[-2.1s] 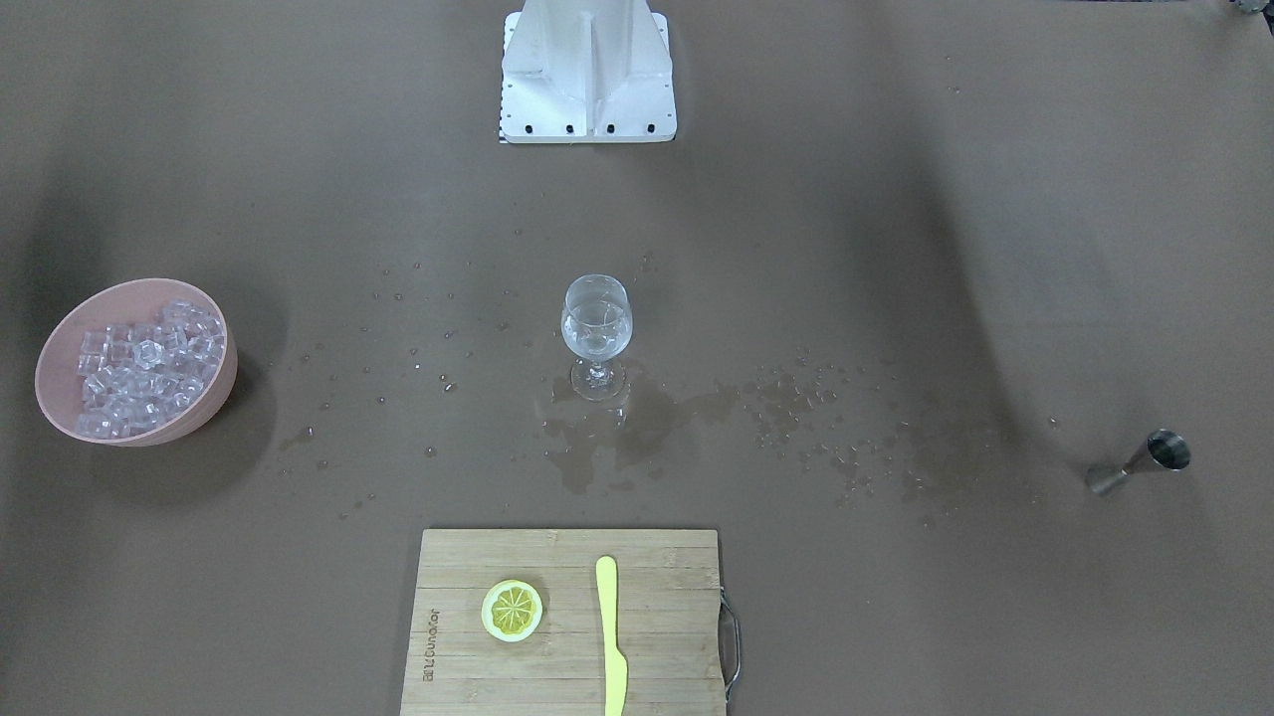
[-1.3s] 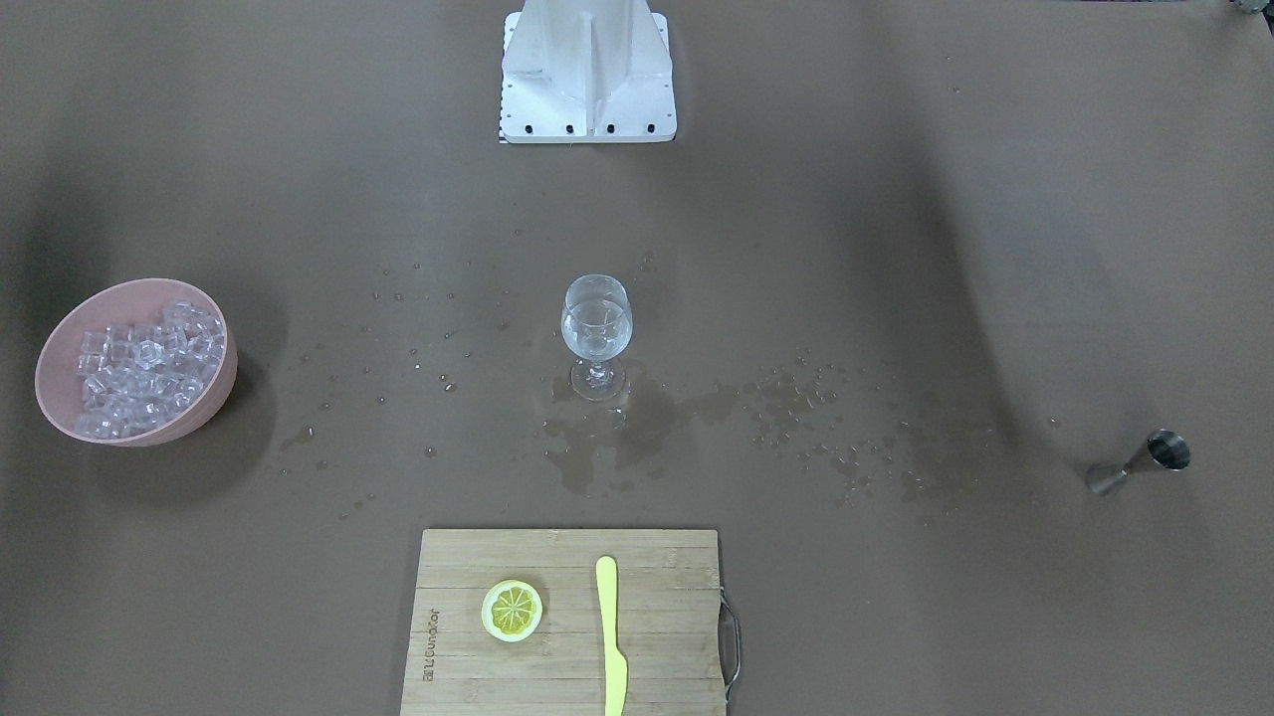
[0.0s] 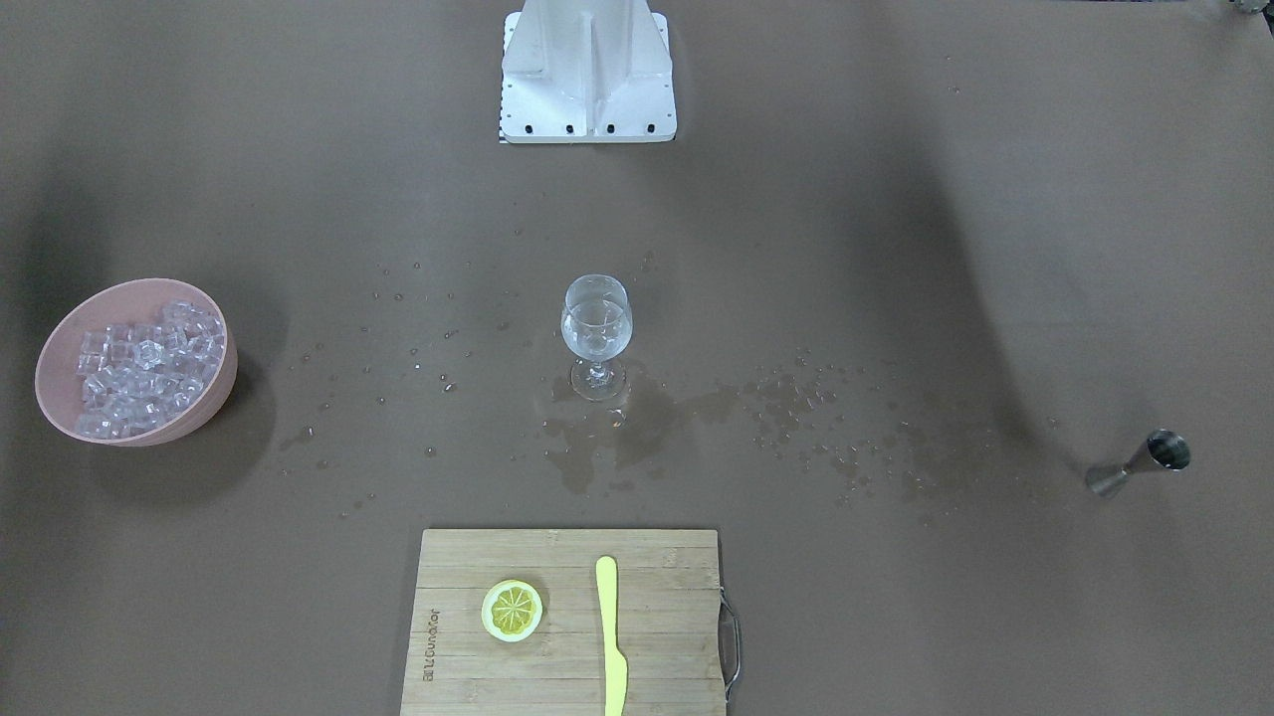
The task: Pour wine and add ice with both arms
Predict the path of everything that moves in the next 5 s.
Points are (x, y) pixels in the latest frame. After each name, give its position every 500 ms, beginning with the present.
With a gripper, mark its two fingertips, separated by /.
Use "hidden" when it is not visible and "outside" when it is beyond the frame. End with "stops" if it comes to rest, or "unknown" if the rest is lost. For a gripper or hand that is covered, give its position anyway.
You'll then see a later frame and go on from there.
robot's left gripper: outside outside/(1261, 306) (1253, 353)/(1183, 332) (1221, 362)/(1155, 336) (1267, 414)/(1188, 389) (1254, 424)/(1180, 402) (1215, 440)/(1141, 422) (1197, 440)/(1122, 426) (1168, 438)/(1094, 428) (1173, 436)/(1101, 428) (1172, 453)/(1100, 447)

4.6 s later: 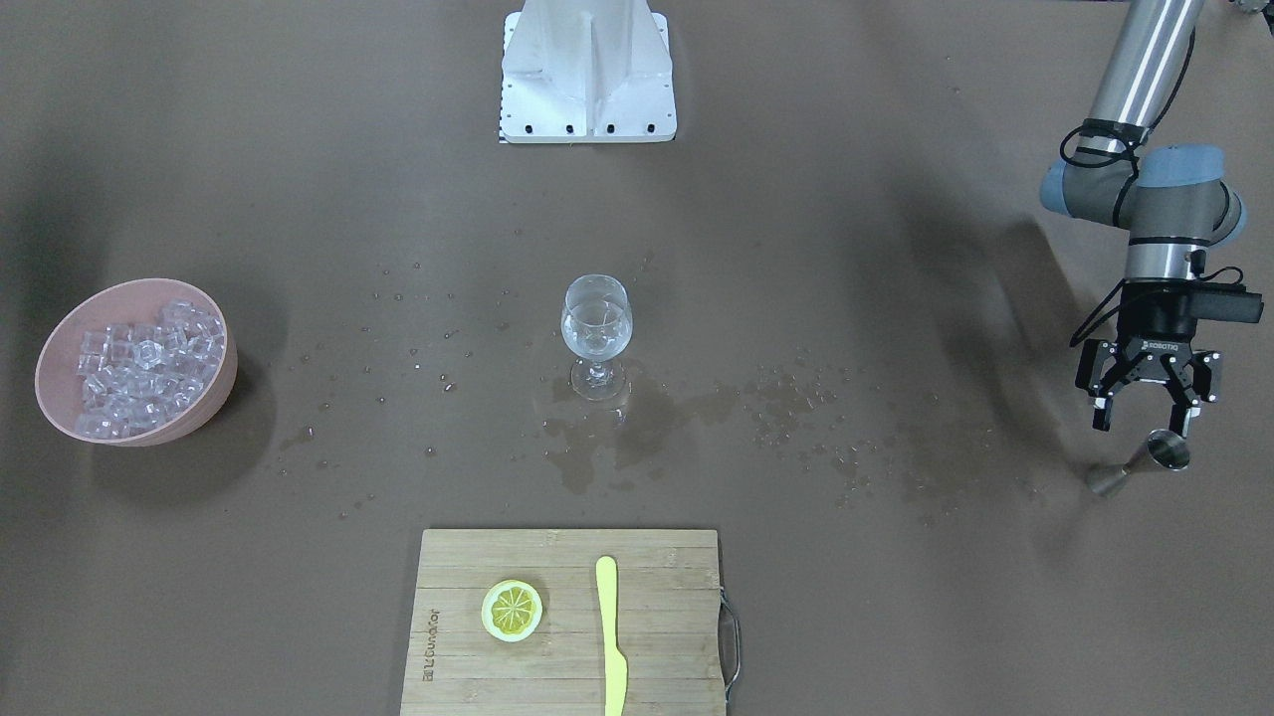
metal jigger: (1141, 459) (1141, 459) (1141, 459) (1141, 459) (1141, 459) (1127, 467) (1110, 476) (1008, 425) (889, 362) (771, 300) (734, 292)
robot's left gripper: (1174, 438)/(1102, 431) (1169, 458)/(1097, 454) (1163, 471)/(1092, 469) (1164, 475)/(1101, 475) (1166, 484)/(1112, 484) (1148, 492)/(1127, 492) (1119, 507)/(1098, 506) (1064, 502)/(1042, 499) (902, 445)/(880, 438) (765, 355)/(741, 349) (701, 326)/(679, 320)

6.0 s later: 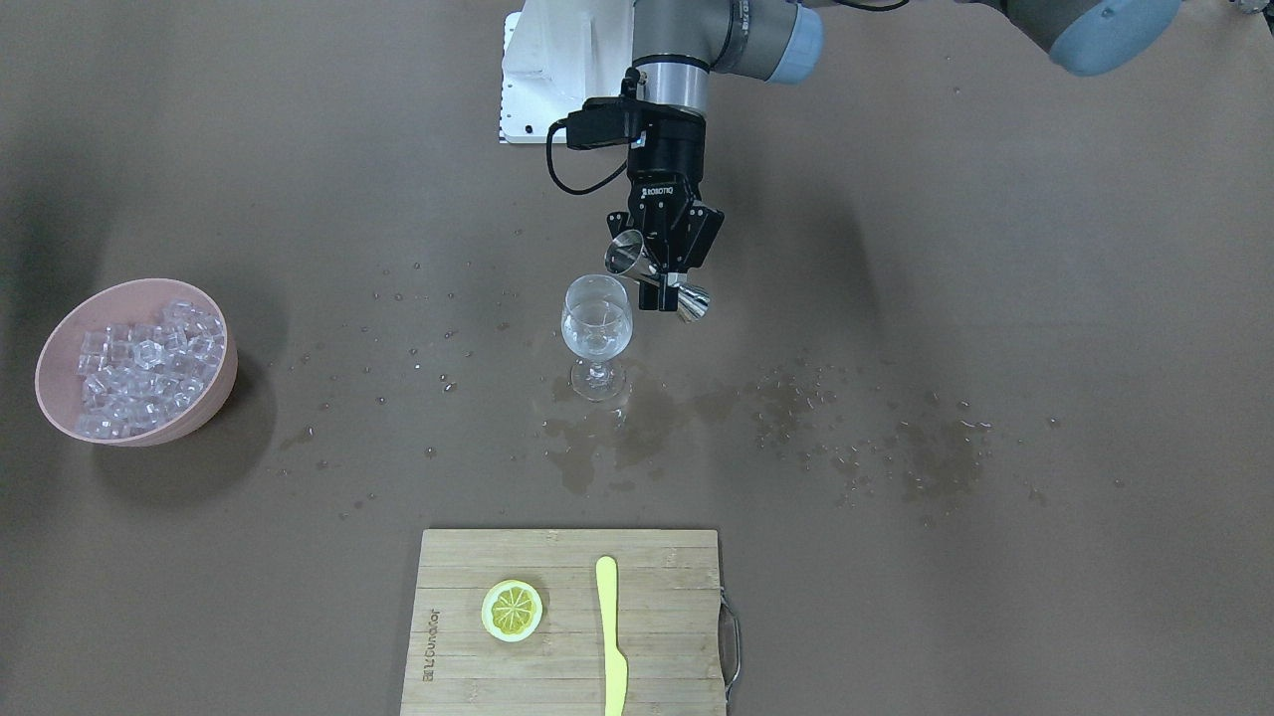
metal jigger: (657, 274) (662, 282) (667, 289) (672, 296) (675, 297) (678, 298) (695, 303) (820, 344) (945, 385) (1068, 426) (1107, 425)
robot's left gripper: (667, 315)/(651, 314) (654, 309)/(642, 309) (662, 316)/(653, 315) (679, 329)/(672, 328) (694, 335)/(690, 334) (693, 335)/(689, 333) (687, 333)/(681, 332) (735, 346)/(718, 346) (896, 405)/(870, 403) (1071, 462)/(1046, 461) (1130, 465)/(1109, 462)

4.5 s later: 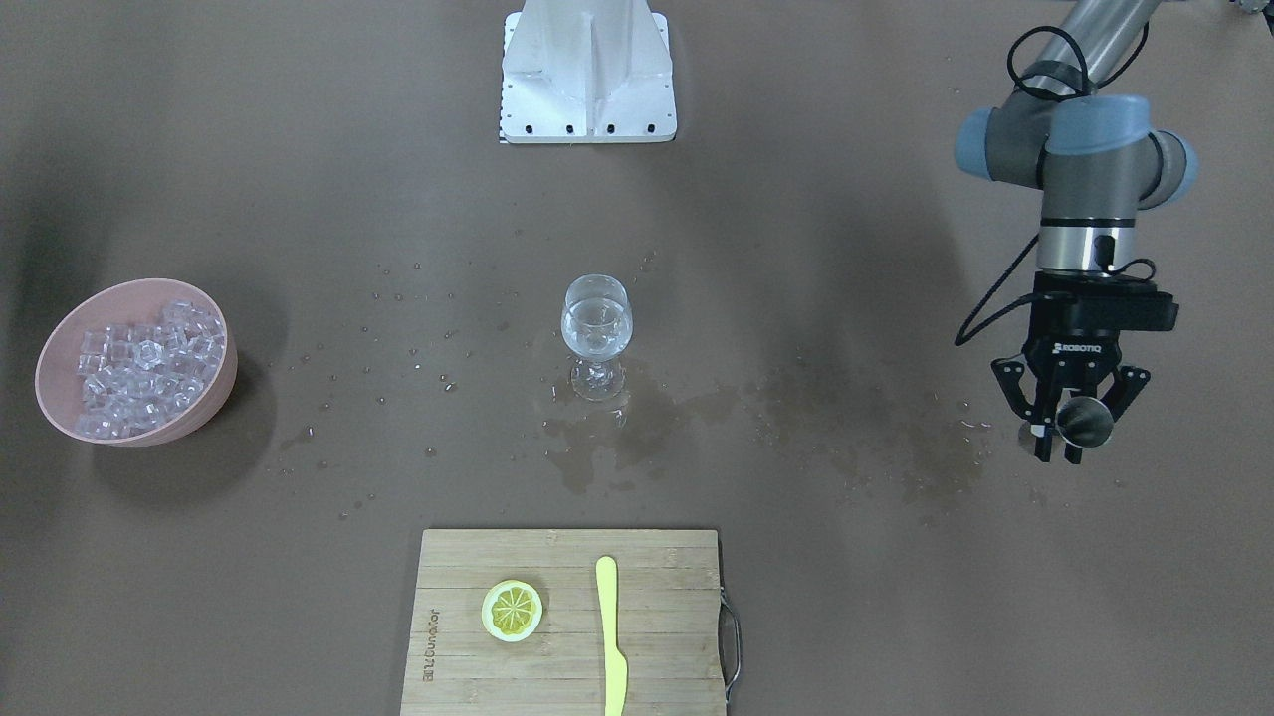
metal jigger: (1067, 426) (1106, 425) (1144, 424) (1131, 427) stops
robot's left gripper: (1069, 462)/(1044, 460) (1129, 465)/(1109, 462) (1139, 456)/(1119, 452) (1146, 455)/(1109, 449) (1166, 445)/(1093, 432) (1187, 404)/(1114, 388) outside/(1217, 348) outside/(1259, 325) outside/(1270, 314) stops
robot's right gripper: outside outside outside outside outside outside outside outside outside (5, 232)/outside (131, 284)/(51, 320)

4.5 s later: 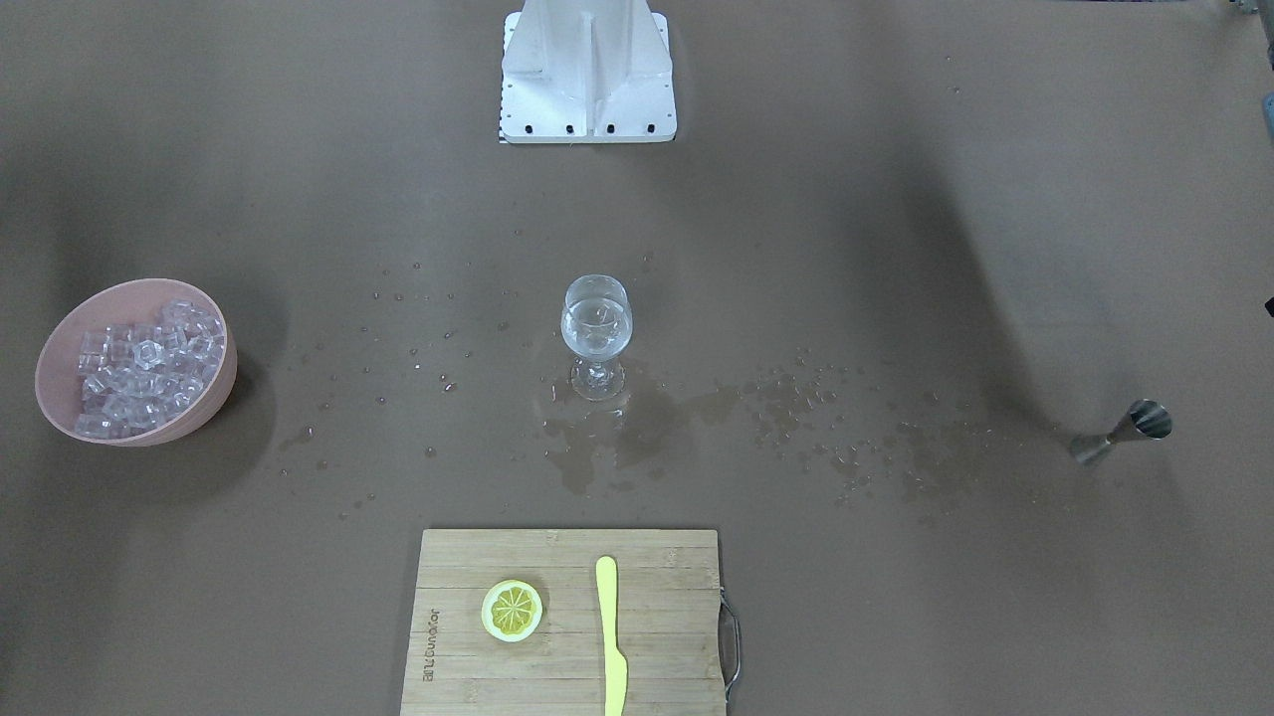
clear ice cube: (147, 354) (147, 354) (147, 354) (147, 354) (147, 354) (157, 355) (202, 359) (367, 344) (549, 325) (577, 316) (581, 308)
robot's right gripper: (1, 231)/outside (129, 283)/(49, 320) (161, 312)/(83, 341) (176, 337)/(104, 365) (175, 347)/(120, 367) (166, 355)/(146, 363) (218, 357)/(197, 366) (379, 343)/(357, 349) (566, 330)/(543, 335) (624, 333)/(601, 336) (600, 310)/(578, 314)

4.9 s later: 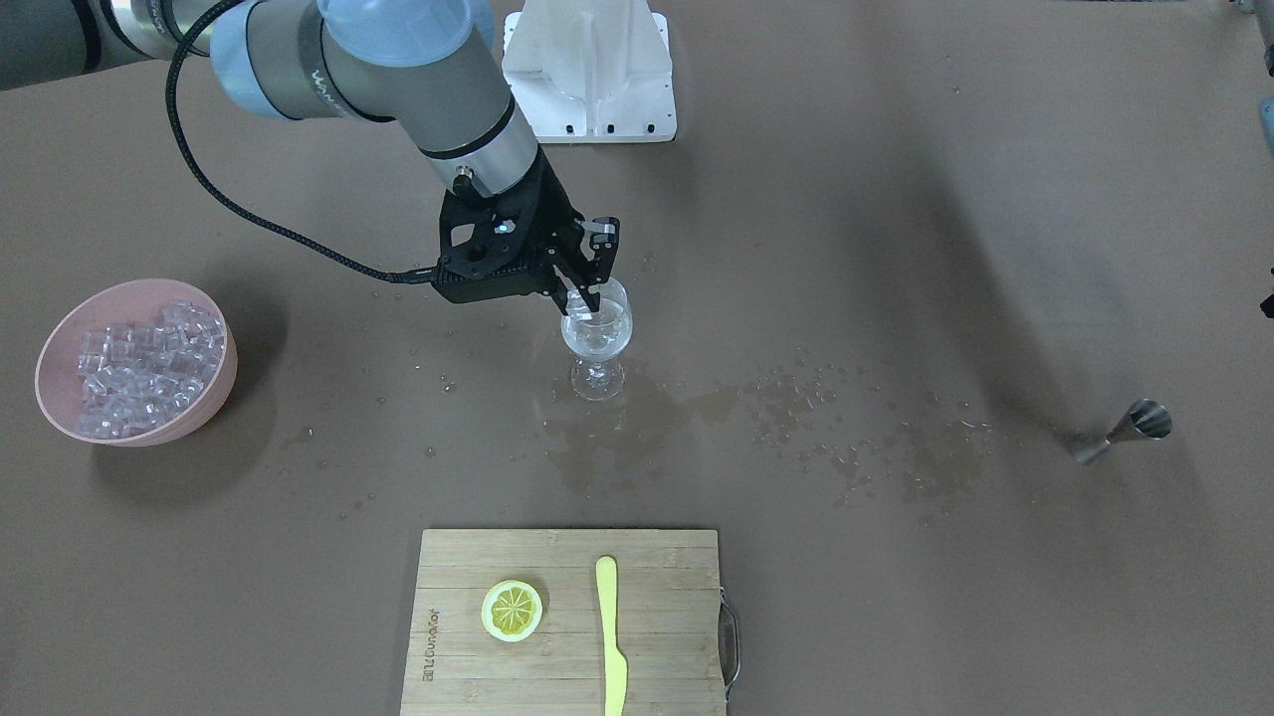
clear ice cube: (579, 306) (588, 316) (593, 323) stops
robot's left gripper: outside/(1267, 312) outside/(1267, 312) outside/(1267, 312) outside/(1267, 320) outside/(1269, 330) outside/(1269, 336) outside/(1264, 333) outside/(1256, 337) outside/(1255, 328) stops
robot's right gripper: (598, 315)/(576, 318) (610, 300)/(588, 303) (627, 294)/(561, 303) (481, 296)/(400, 311) (239, 327)/(152, 350) (21, 306)/outside outside outside outside outside outside

